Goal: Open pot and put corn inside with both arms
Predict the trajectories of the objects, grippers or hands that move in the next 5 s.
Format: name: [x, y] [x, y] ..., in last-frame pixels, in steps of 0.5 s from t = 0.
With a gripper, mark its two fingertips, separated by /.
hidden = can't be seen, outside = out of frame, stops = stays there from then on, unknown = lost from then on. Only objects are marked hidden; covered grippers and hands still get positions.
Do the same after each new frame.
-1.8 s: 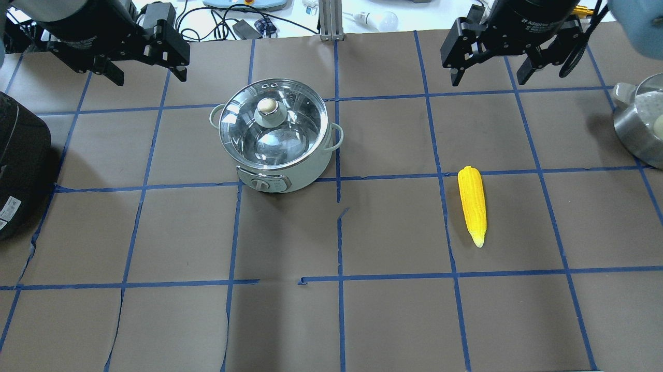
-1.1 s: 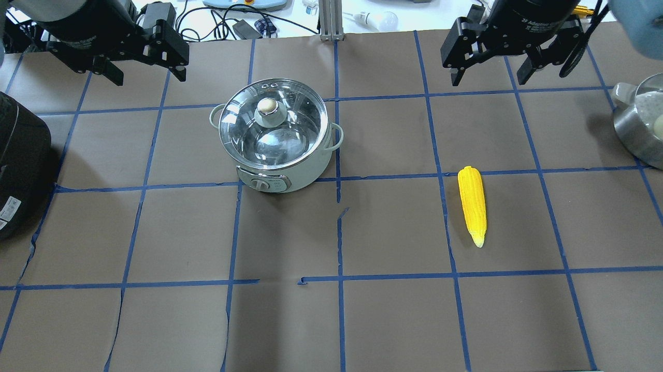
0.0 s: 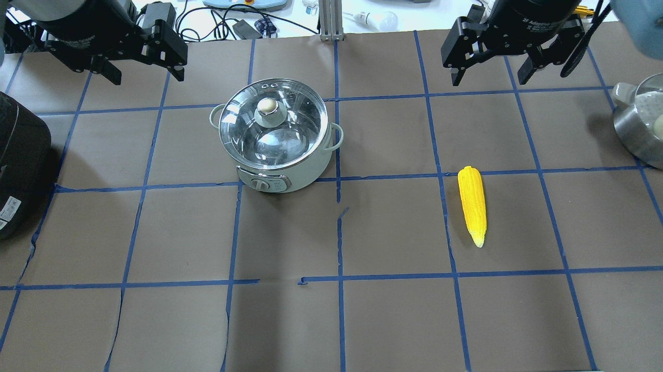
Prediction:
glass pot lid: [273, 123] [273, 123] [273, 123] [273, 123] [273, 123] [273, 123] [273, 123] [273, 123] [262, 119] [246, 112] [188, 120]
robot's left gripper: [122, 80]/[180, 76] [137, 75]/[194, 69] [209, 90]/[258, 81] [238, 113]/[280, 105] [247, 114]/[286, 107] [251, 114]/[286, 107] [255, 113]/[283, 107] [257, 113]/[281, 108] [257, 109]/[278, 105] [231, 98]/[253, 94] [158, 103]/[180, 100]
robot's right gripper: [457, 80]/[518, 79] [457, 80]/[518, 79] [457, 80]/[518, 79] [456, 80]/[518, 79] [457, 80]/[518, 79] [456, 80]/[518, 79] [456, 80]/[517, 79] [456, 80]/[517, 79] [456, 80]/[517, 79] [458, 81]/[519, 80] [463, 93]/[521, 93]

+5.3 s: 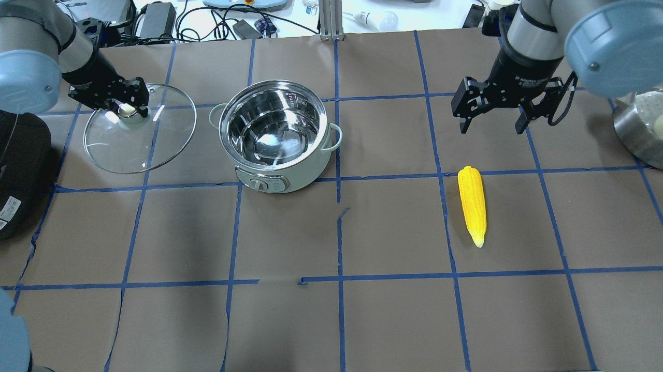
glass pot lid: [140, 128] [132, 135] [136, 147] [140, 149] [144, 151] [146, 152] [147, 158] [147, 166] [147, 174] stops
yellow corn cob: [472, 206] [472, 206] [472, 206] [472, 206] [471, 203] [461, 169] [416, 146] [352, 130] [289, 114] [267, 120] [263, 126]
robot's left gripper: [125, 116]/[146, 114] [118, 125]/[138, 125] [122, 136]/[141, 136] [128, 140]/[147, 141] [132, 142]/[150, 142] [133, 143]/[151, 144] [130, 144]/[148, 145] [131, 160]/[148, 160] [125, 163]/[150, 162] [108, 151]/[144, 151] [104, 137]/[145, 136]
robot's right gripper: [465, 129]/[516, 130] [469, 165]/[510, 165] [461, 185]/[499, 187] [454, 190]/[488, 192] [461, 193]/[478, 193] [452, 156]/[469, 156] [419, 112]/[437, 113] [354, 85]/[370, 86] [287, 93]/[302, 97] [261, 103]/[275, 106] [253, 107]/[283, 114]

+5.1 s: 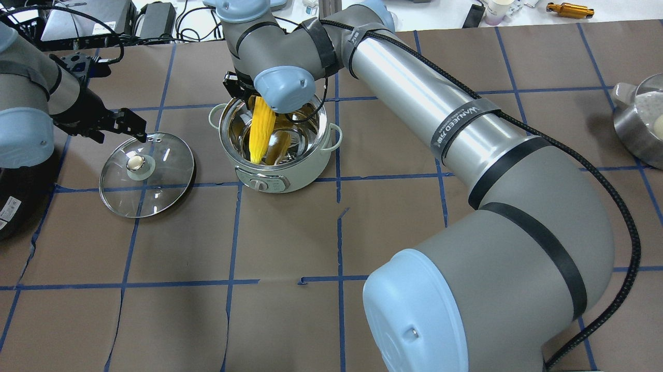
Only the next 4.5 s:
yellow corn cob: [262, 127] [277, 133] stops
robot's left gripper: [103, 136]/[144, 135] [92, 134]/[136, 133] [88, 133]/[133, 132] [106, 119]/[154, 119] [154, 115]/[207, 113] [156, 100]/[214, 97] [157, 92]/[217, 89] [158, 93]/[217, 89] [132, 95]/[191, 89] [119, 98]/[178, 93]
robot's right gripper: [252, 107]/[284, 114] [253, 93]/[294, 99] [329, 65]/[379, 67] [409, 70]/[468, 67] [428, 96]/[488, 91] [432, 102]/[492, 93] [445, 94]/[505, 87] stops

